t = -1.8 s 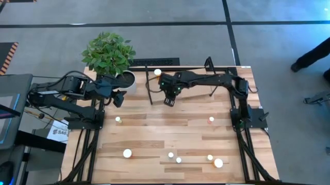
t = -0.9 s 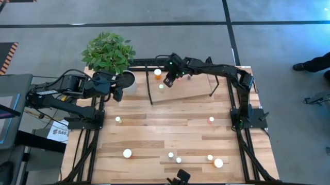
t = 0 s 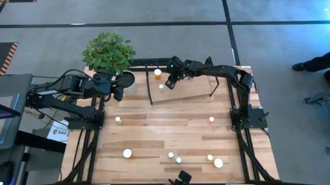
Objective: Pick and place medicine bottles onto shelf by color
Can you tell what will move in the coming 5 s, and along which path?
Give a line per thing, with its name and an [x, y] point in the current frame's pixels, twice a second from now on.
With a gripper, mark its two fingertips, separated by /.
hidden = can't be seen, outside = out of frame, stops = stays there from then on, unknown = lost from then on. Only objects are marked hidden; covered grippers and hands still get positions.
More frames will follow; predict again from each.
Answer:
robot's right gripper: [168, 80]/[170, 77] [167, 79]/[169, 76] [167, 78]/[170, 75] [167, 78]/[170, 75] [167, 78]/[170, 75] [168, 78]/[170, 75] [167, 79]/[170, 74] [171, 79]/[174, 73] [175, 78]/[179, 72] [190, 89]/[194, 83] [207, 109]/[212, 102]

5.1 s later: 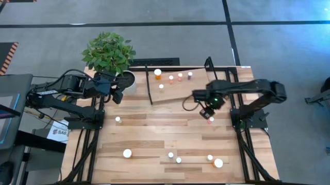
robot's right gripper: [211, 114]/[217, 109] [201, 117]/[207, 113] [196, 119]/[201, 115] [206, 119]/[211, 114] [209, 123]/[214, 117] [209, 123]/[213, 117] [211, 122]/[213, 118] [201, 115]/[203, 111] [194, 96]/[198, 94] [194, 90]/[198, 88] [194, 87]/[197, 84]

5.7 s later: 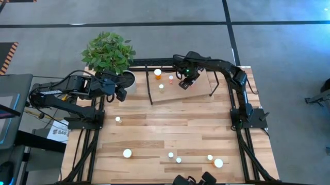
robot's left gripper: [119, 81]/[126, 85] [119, 81]/[126, 85] [119, 81]/[126, 85] [119, 78]/[126, 82] [130, 88]/[136, 92] [134, 102]/[138, 108] [133, 101]/[137, 108] [134, 105]/[137, 112] [133, 114]/[137, 121] [123, 137]/[129, 143] [123, 150]/[129, 155]
robot's right gripper: [192, 85]/[195, 81] [191, 85]/[195, 80] [194, 85]/[199, 79] [192, 81]/[197, 75] [196, 77]/[203, 72] [197, 81]/[205, 77] [194, 91]/[202, 87] [194, 95]/[201, 91] [191, 104]/[199, 99] [195, 118]/[201, 111] [196, 122]/[201, 114]

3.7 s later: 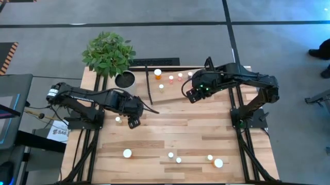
robot's left gripper: [134, 108]/[137, 116] [130, 122]/[135, 128] [123, 145]/[129, 150] [123, 150]/[129, 155] [125, 149]/[132, 154] [123, 148]/[131, 154] [125, 150]/[132, 156] [125, 150]/[133, 155] [126, 151]/[132, 155] [135, 144]/[140, 149] [145, 130]/[148, 135]
robot's right gripper: [192, 96]/[200, 92] [193, 111]/[199, 105] [196, 121]/[201, 113] [195, 122]/[200, 114] [187, 123]/[192, 116] [181, 124]/[185, 117] stops

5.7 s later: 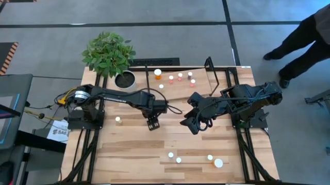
robot's left gripper: [152, 115]/[154, 121] [161, 112]/[162, 118] [164, 110]/[165, 116] [163, 106]/[164, 113] [164, 106]/[165, 112] [164, 105]/[165, 113] [163, 103]/[165, 112] [165, 118]/[167, 127] [170, 142]/[171, 153] [172, 152]/[173, 162] [172, 152]/[173, 162]

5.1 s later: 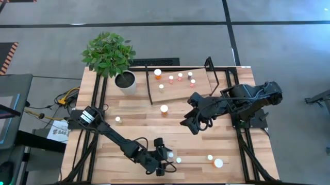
small dark bottle with white cap: [171, 155] [171, 155] [171, 153] [173, 150] [177, 140] [180, 124] [181, 110] [181, 96] [181, 90] stops
robot's left gripper: [173, 151]/[174, 161] [171, 149]/[173, 159] [172, 151]/[173, 155] [175, 148]/[175, 152] [178, 139]/[178, 143] [182, 121]/[182, 125] [181, 104]/[181, 107] [183, 94]/[183, 98] [182, 87]/[182, 90] stops

